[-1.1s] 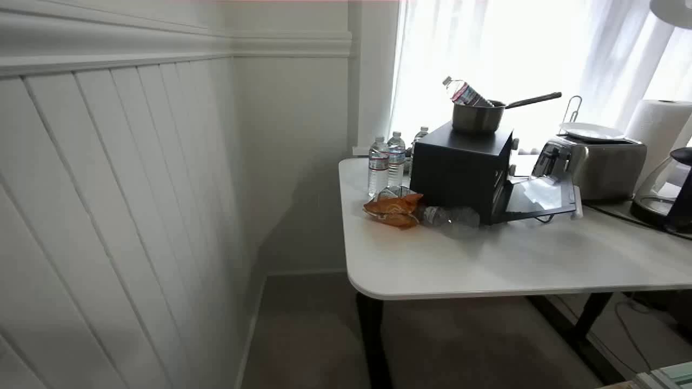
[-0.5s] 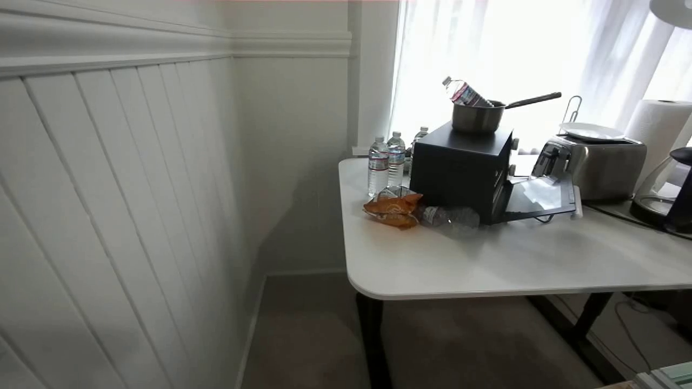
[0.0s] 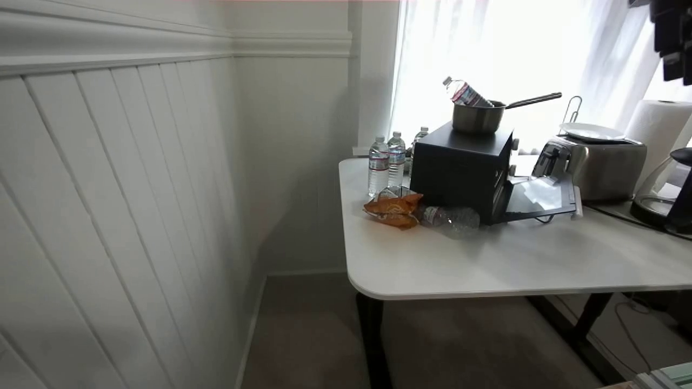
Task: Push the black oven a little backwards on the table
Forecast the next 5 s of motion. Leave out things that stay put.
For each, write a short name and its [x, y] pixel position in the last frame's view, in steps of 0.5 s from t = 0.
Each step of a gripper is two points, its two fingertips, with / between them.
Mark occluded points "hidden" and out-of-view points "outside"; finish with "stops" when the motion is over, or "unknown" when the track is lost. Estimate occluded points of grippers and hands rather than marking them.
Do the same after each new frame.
black toaster oven: [479, 176] [479, 176] [479, 176] [479, 176] [479, 176] [479, 176] [479, 177] [477, 179] [474, 179] [468, 180] [463, 180]
gripper: [691, 85]/[673, 80] [599, 134]/[596, 140] [596, 136]/[593, 142] [550, 149]/[544, 157] [519, 171]/[515, 175] [499, 175]/[499, 175] [497, 175]/[497, 175] [494, 175]/[494, 176] [487, 176]/[487, 176] [475, 175]/[475, 175] [460, 174]/[460, 174]

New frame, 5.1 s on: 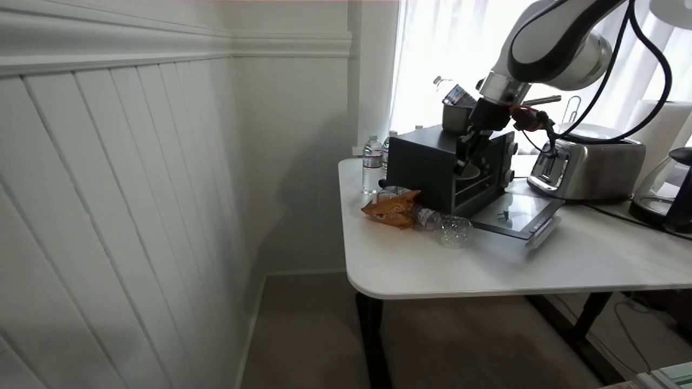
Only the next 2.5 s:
gripper: [458, 174]/[458, 174] [455, 173]/[455, 173] [469, 157]/[468, 157] [538, 115]/[533, 115] [601, 88]/[598, 86] [619, 101]/[618, 98]

